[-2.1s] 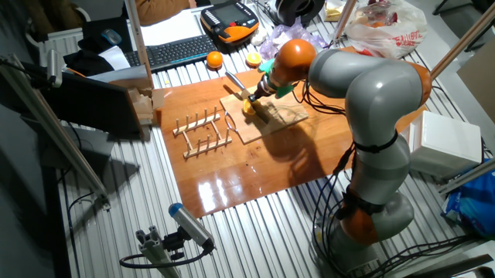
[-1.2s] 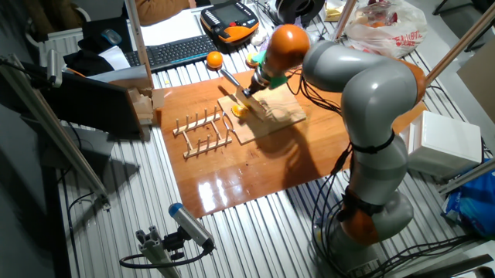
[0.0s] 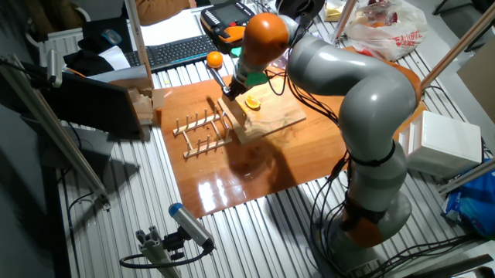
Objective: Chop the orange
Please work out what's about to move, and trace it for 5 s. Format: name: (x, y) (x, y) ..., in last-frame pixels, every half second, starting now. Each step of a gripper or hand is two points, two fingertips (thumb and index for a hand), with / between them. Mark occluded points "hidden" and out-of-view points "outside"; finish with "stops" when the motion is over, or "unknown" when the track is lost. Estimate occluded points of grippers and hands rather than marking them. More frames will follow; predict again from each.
knife with metal handle: (230, 100) (229, 105) (229, 104) (229, 105) (227, 106) (225, 107) (224, 108) (219, 112) (216, 114) stops
gripper: (230, 99)/(231, 99) (229, 104)/(230, 103) (230, 103)/(230, 103) (230, 103)/(230, 103) (230, 103)/(230, 103) (227, 104)/(228, 104) (223, 107)/(224, 107) (220, 112)/(221, 112) (218, 116)/(218, 116) (216, 119)/(216, 119) (215, 120)/(216, 119)

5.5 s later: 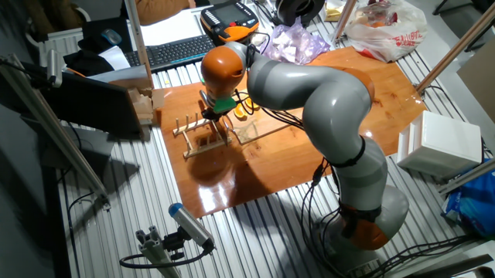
human hand: outside outside outside outside outside outside (193, 34)/(193, 42) (191, 35)/(190, 44) (187, 38)/(186, 47) (183, 40)/(181, 50) (182, 41)/(180, 50)
gripper: (215, 120)/(215, 120) (214, 121)/(216, 120) (215, 119)/(217, 119) (219, 118)/(221, 117) (224, 112)/(224, 112) (231, 99)/(231, 99) stops

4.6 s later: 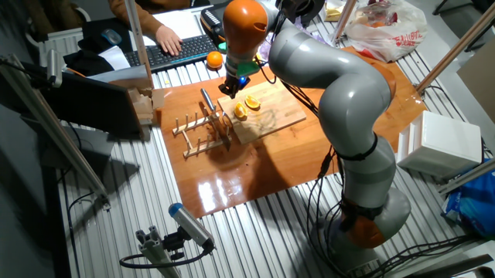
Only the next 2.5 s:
human hand: (182, 41)/(180, 50) (182, 41)/(180, 50) (182, 41)/(180, 50) (182, 40)/(181, 50) (191, 38)/(192, 48) (203, 36)/(205, 46)

